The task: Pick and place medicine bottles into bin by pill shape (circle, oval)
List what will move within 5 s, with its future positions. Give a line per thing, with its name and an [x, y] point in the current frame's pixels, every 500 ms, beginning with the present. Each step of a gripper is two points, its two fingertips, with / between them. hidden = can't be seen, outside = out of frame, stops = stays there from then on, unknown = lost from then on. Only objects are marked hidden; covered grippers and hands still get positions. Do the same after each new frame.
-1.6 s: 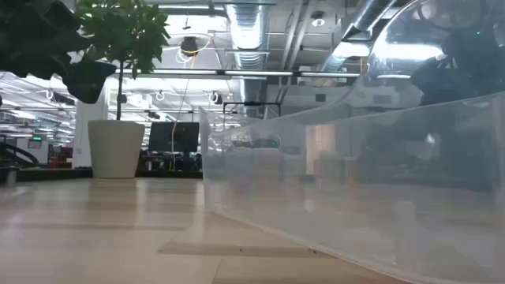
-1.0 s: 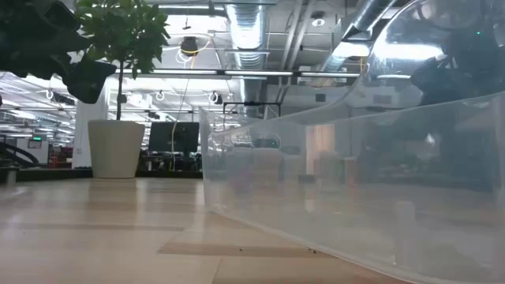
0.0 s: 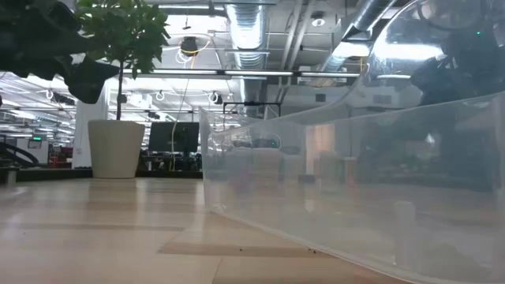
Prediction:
robot's left gripper: [118, 71]/[98, 50] [128, 76]/[118, 59] [133, 53]/[125, 33] [132, 37]/[126, 16] [133, 40]/[127, 17] [133, 44]/[129, 21] [133, 45]/[129, 24] [133, 47]/[130, 26] stops
robot's right gripper: [382, 125]/[374, 135] [382, 123]/[375, 136] [374, 97]/[368, 118] [367, 63]/[360, 86] [355, 38]/[354, 54] [346, 93]/[353, 97] [336, 135]/[345, 135] [337, 146]/[347, 147] [339, 152]/[349, 152] [339, 154]/[348, 155] [343, 129]/[350, 133]

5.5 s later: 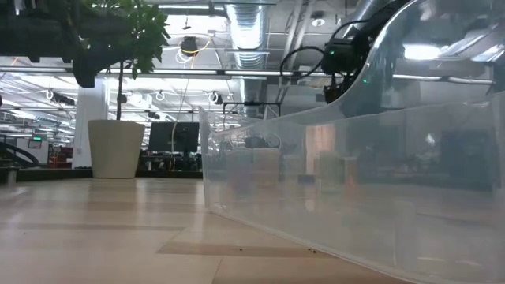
small orange pill bottle: [350, 174] [350, 174] [352, 174] [352, 173] [366, 162] [413, 126] hidden hidden hidden hidden hidden
robot's right gripper: [342, 148]/[347, 151] [344, 166]/[348, 167] [342, 160]/[345, 162] [343, 161]/[344, 162] [349, 152]/[350, 153] [417, 97]/[417, 102] outside outside outside outside outside

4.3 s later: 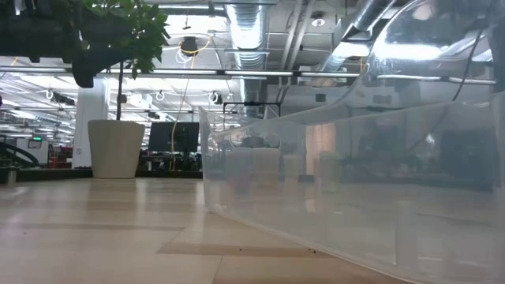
robot's right gripper: outside outside outside outside outside outside outside outside [421, 58]/[414, 59] [359, 84]/[358, 87] [340, 117]/[340, 116]

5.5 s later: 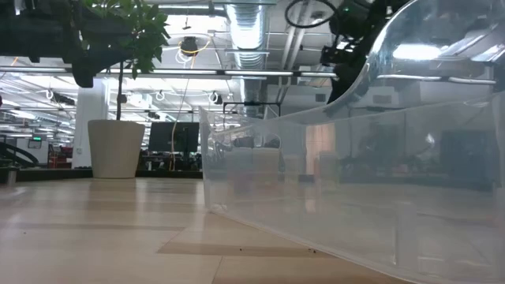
wide amber pill bottle: [266, 167] [266, 167] [266, 167] [266, 167] [266, 167] [266, 167] [265, 167] [264, 167] [284, 123] [369, 50] hidden
robot's right gripper: [317, 115]/[321, 116] [282, 124]/[284, 126] [258, 132]/[254, 134] [263, 134]/[256, 138] [262, 133]/[256, 138] [261, 150]/[255, 152] [262, 151]/[257, 153] [262, 152]/[258, 153] [267, 123]/[264, 126] [365, 13]/[356, 35] outside

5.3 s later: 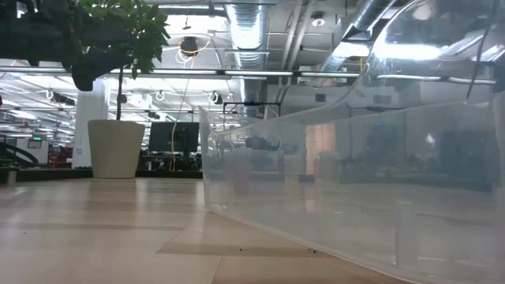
robot's right gripper: outside outside outside outside outside outside outside [492, 5]/[476, 33] [329, 46]/[334, 54] [256, 95]/[258, 105] [231, 127]/[232, 133]

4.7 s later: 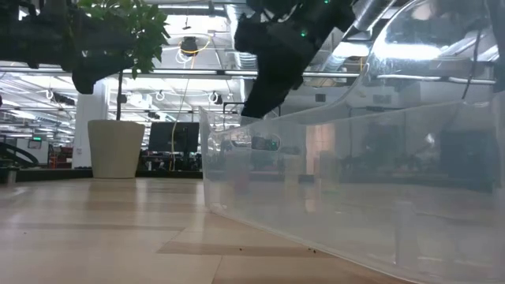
pink bottle with white cap: [241, 176] [241, 176] [241, 176] [241, 176] [241, 176] [240, 176] [239, 176] [238, 176] [239, 174] [317, 88] [452, 70]
robot's right gripper: [238, 114]/[239, 122] [231, 128]/[232, 134] [231, 145]/[233, 148] [234, 146]/[235, 150] [238, 160]/[238, 161] [237, 161]/[237, 162] [235, 154]/[235, 156] [232, 150]/[232, 152] [236, 149]/[236, 150] [310, 65]/[307, 73] [468, 37]/[465, 46]

